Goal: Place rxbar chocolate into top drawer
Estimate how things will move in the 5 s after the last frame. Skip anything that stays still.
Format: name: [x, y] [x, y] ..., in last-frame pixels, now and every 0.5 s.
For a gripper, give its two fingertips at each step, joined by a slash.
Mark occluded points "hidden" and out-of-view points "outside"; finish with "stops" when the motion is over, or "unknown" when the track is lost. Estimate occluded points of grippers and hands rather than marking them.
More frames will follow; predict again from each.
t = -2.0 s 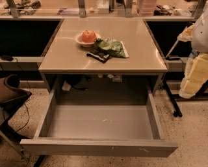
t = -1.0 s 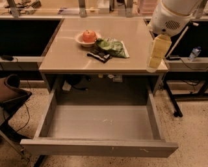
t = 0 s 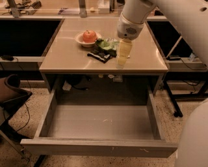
robot gripper: [120, 68]/[117, 33] [111, 67]/[108, 34] [108, 67]/[105, 34] [104, 69]/[98, 36] [101, 71]/[93, 38] [109, 66]/[99, 34] [109, 63]/[101, 31] [102, 61]/[89, 27] [96, 60]/[75, 24] [100, 65]/[81, 29] [105, 70]/[88, 34]

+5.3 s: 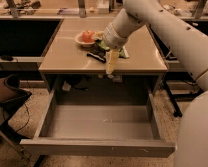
white paper bowl: [88, 39] [88, 39] [88, 39] [88, 39] [88, 39] [88, 39] [88, 38] [87, 38] [86, 38] [84, 39] [83, 39]
red apple: [89, 37] [89, 37] [89, 37] [89, 37] [89, 37] [89, 37] [89, 36] [88, 36] [88, 36] [84, 40] [83, 42]
robot gripper: [109, 73]/[93, 38] [107, 70]/[89, 37] [105, 70]/[87, 38] [107, 73]/[90, 44] [108, 72]/[92, 43] [110, 69]/[95, 42] [102, 65]/[89, 38] [101, 67]/[89, 40] [101, 68]/[89, 41] [101, 68]/[88, 48] [100, 68]/[90, 54]

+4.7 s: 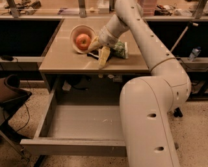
black rxbar chocolate bar: [99, 56] [103, 58] [105, 59] [105, 59] [104, 53] [103, 44] [101, 35] [85, 61] [70, 86] [76, 101] [85, 112]
robot gripper: [101, 68]/[88, 51] [100, 67]/[91, 55] [99, 67]/[92, 58] [98, 66]/[92, 58] [95, 56]/[91, 50] [93, 42]/[90, 37] [90, 28]/[88, 25] [74, 54]/[73, 51] [58, 81]/[58, 78] [68, 96]/[67, 93] [78, 106]/[77, 103]

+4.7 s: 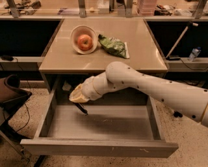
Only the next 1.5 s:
black rxbar chocolate bar: [78, 105] [89, 115] [92, 119] [92, 119]
robot gripper: [71, 100]/[70, 97] [81, 108]/[80, 105] [84, 111]/[83, 108] [84, 112]/[83, 109]

